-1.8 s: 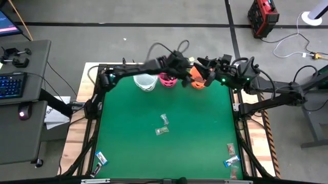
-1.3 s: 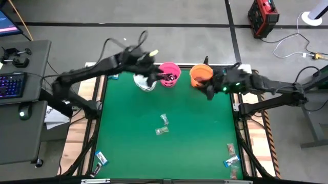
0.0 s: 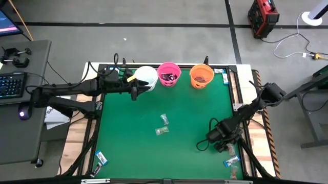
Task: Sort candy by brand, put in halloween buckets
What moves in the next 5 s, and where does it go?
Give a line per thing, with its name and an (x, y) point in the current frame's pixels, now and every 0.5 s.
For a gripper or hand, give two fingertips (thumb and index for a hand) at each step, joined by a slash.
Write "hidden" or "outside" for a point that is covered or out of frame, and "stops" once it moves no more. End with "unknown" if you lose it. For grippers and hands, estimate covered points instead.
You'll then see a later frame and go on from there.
clear-wrapped brown candy: (231, 149) hidden (194, 82) (196, 77) (199, 78) stops
clear-wrapped candy: (165, 119) (165, 119) (165, 119) (165, 119) (165, 119) (165, 119) (165, 119) (168, 117) (178, 110) hidden (202, 79)
robot's right gripper: (228, 151)/(234, 145) (224, 151)/(224, 151) (190, 102)/(191, 101) (202, 69)/(203, 69) (197, 71)/(206, 70) (178, 100)/(184, 96) (163, 120)/(170, 115) (161, 122)/(167, 118) (184, 100)/(184, 100) (210, 74)/(210, 74) (202, 74)/(209, 74)

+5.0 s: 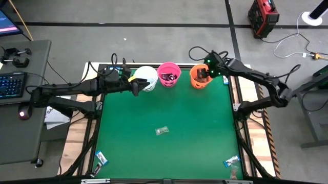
clear-wrapped candy: (162, 131) (162, 131) (162, 131) (162, 131) (162, 131) (162, 131) (162, 131) (162, 131) (166, 125) (176, 109) (186, 94)
robot's left gripper: (147, 80)/(150, 83) (145, 75)/(148, 76) (145, 73)/(148, 75) (144, 69)/(147, 71) (143, 68)/(146, 70) (141, 67)/(145, 68) (143, 68)/(146, 69) (155, 88)/(158, 93) (162, 123)/(162, 130) (161, 128)/(161, 134) (180, 105)/(180, 105)
robot's right gripper: (202, 74)/(209, 74) (212, 56)/(219, 60) (210, 68)/(216, 74) (209, 71)/(214, 75) (214, 68)/(214, 68) (208, 65)/(208, 65) (205, 73)/(206, 73) (197, 77)/(202, 75) (192, 87)/(197, 85) (193, 89)/(199, 86) (190, 83)/(195, 80)

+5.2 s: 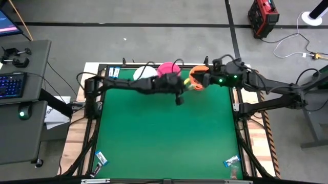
clear-wrapped candy: (190, 87) (197, 82) (200, 81) (200, 81) (200, 81) (200, 81) (200, 81) (200, 81) (200, 81) (200, 81) hidden
clear-wrapped brown candy: (234, 172) (234, 172) (234, 172) (234, 172) (234, 172) (234, 172) (234, 172) (231, 171) (226, 169) (222, 167) (175, 97)
robot's left gripper: (189, 89)/(189, 89) (197, 76)/(198, 76) (192, 74)/(195, 80) (176, 88)/(178, 94) (159, 98)/(162, 103) (159, 98)/(162, 104) (159, 98)/(162, 104) (159, 98)/(162, 104) (159, 98)/(162, 104) (158, 95)/(160, 101) (148, 89)/(149, 95)
robot's right gripper: (191, 75)/(194, 73) (195, 61)/(197, 59) (194, 61)/(197, 59) (195, 96)/(198, 92) (226, 154)/(231, 149) (233, 169)/(240, 165) (234, 170)/(239, 164) (236, 174)/(239, 166) (237, 174)/(238, 170) (225, 160)/(225, 159) (177, 98)/(177, 98)

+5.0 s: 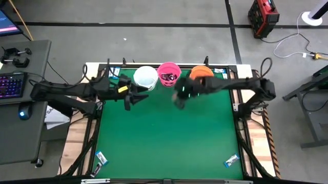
clear-wrapped brown candy: (175, 97) (197, 77) (200, 80) hidden hidden hidden hidden (201, 81) hidden hidden hidden
blue and white candy bar: (101, 158) (101, 158) (101, 158) hidden hidden hidden hidden hidden (147, 83) stops
robot's left gripper: (148, 89)/(149, 95) (147, 86)/(148, 91) (147, 87)/(148, 92) (137, 123)/(139, 129) (107, 152)/(104, 160) (103, 152)/(100, 160) (122, 144)/(121, 145) (145, 77)/(146, 77) (141, 70)/(146, 71) (123, 60)/(130, 60) (113, 69)/(120, 70)
robot's right gripper: (177, 98)/(177, 98) (203, 69)/(203, 69) (203, 73)/(207, 72) (195, 81)/(202, 78) (190, 86)/(196, 82) (190, 85)/(197, 82) (192, 85)/(199, 81) (201, 79)/(207, 75) (199, 80)/(206, 75) (195, 76)/(202, 72) (189, 80)/(196, 76)

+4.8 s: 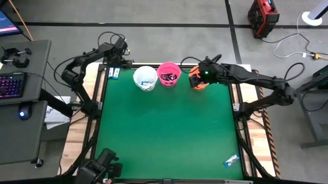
blue and white candy bar: (116, 73) (116, 73) (119, 71) (125, 70) (144, 72) (151, 75) (150, 77) (148, 80) stops
robot's left gripper: (117, 67)/(124, 68) (115, 70)/(122, 71) (117, 72)/(121, 73) (121, 65)/(121, 65) (147, 72)/(147, 72) (145, 72)/(148, 74) (150, 81)/(154, 85) (148, 67)/(151, 70) (147, 63)/(150, 67) (148, 61)/(152, 64) (148, 61)/(152, 64)
robot's right gripper: (191, 78)/(198, 75) (189, 81)/(196, 77) (189, 81)/(196, 77) (189, 81)/(196, 76) (191, 78)/(197, 74) (190, 79)/(197, 75) (204, 114)/(208, 108) (220, 154)/(229, 152) (226, 161)/(234, 158) (228, 162)/(234, 156) (232, 165)/(232, 158)

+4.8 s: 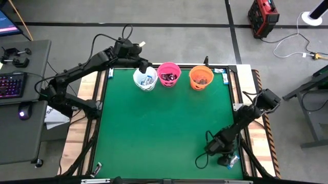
blue and white candy bar: (233, 162) hidden hidden hidden hidden hidden (148, 77) (147, 79) stops
hand on the right: outside outside outside outside outside outside outside (209, 178)/(214, 173) (224, 182)/(229, 179) (211, 178)/(221, 168) (207, 177)/(219, 166)
robot's left gripper: (148, 61)/(152, 64) (148, 61)/(152, 64) (148, 62)/(152, 64) (148, 61)/(152, 63) (144, 50)/(146, 55) (129, 43)/(131, 48) (129, 46)/(131, 51) (128, 45)/(131, 50) (131, 45)/(135, 49) (136, 46)/(139, 50) (135, 45)/(138, 48)
robot's right gripper: (230, 164)/(233, 157) (235, 164)/(233, 156) (233, 158)/(231, 153) (208, 127)/(207, 127) (164, 86)/(165, 85) (145, 72)/(146, 71) (145, 72)/(149, 67) (180, 55)/(186, 51) (217, 67)/(223, 69) (217, 67)/(220, 71) (218, 68)/(221, 72)

